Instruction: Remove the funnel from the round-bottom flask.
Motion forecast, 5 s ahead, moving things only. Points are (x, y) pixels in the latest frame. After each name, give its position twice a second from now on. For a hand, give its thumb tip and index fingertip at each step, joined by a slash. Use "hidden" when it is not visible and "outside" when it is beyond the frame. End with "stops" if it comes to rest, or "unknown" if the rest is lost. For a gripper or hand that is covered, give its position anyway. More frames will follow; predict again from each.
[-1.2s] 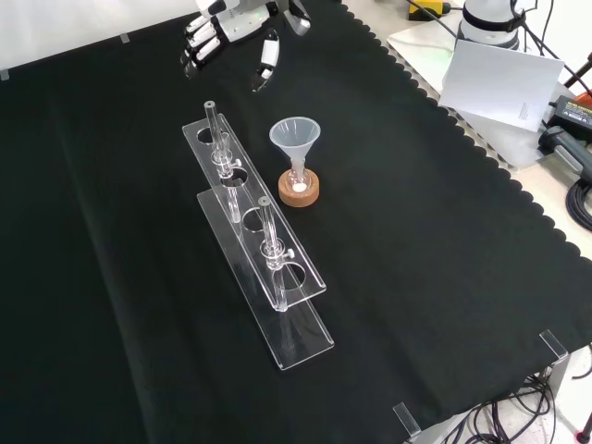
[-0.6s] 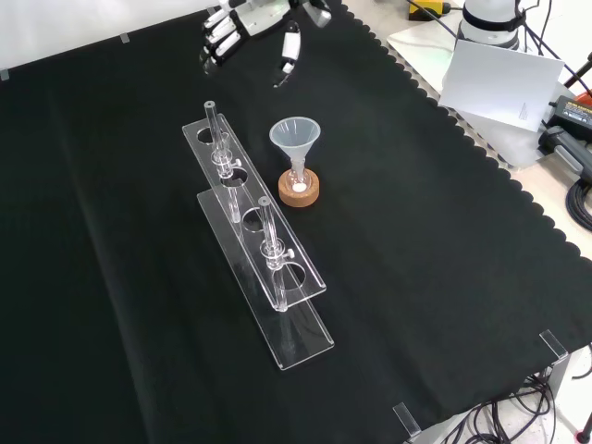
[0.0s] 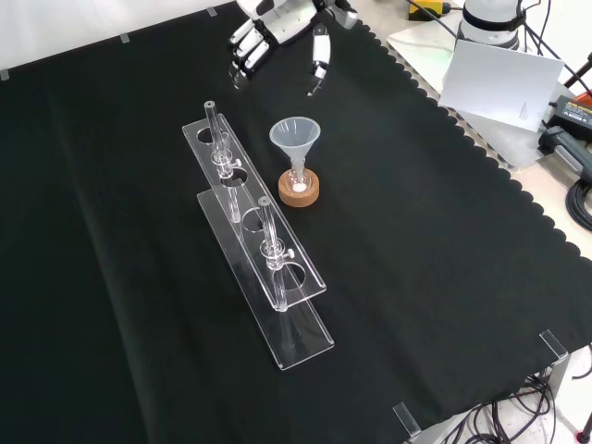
translucent plastic funnel: (296, 142) (296, 142) (296, 142) (296, 142) (296, 142) (296, 142) (296, 142) (295, 142) (295, 140) (298, 133) (296, 117)
white five-fingered robot hand: (310, 94)/(239, 87) (322, 107)/(248, 106) (334, 119)/(258, 125) (343, 130)/(266, 143) (339, 138)/(266, 154) (335, 141)/(265, 159) (331, 142)/(262, 158) (326, 142)/(261, 156) (322, 141)/(263, 152) (324, 136)/(266, 145) (322, 121)/(264, 127)

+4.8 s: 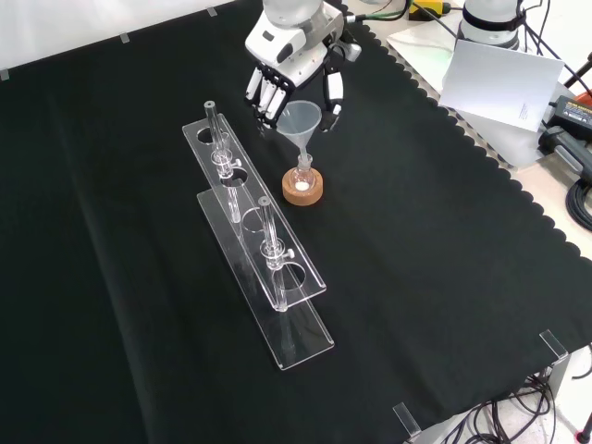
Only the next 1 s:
translucent plastic funnel: (299, 126) (292, 103) (286, 80)
white five-fingered robot hand: (325, 130)/(267, 137) (318, 108)/(259, 112) (311, 87)/(251, 88)

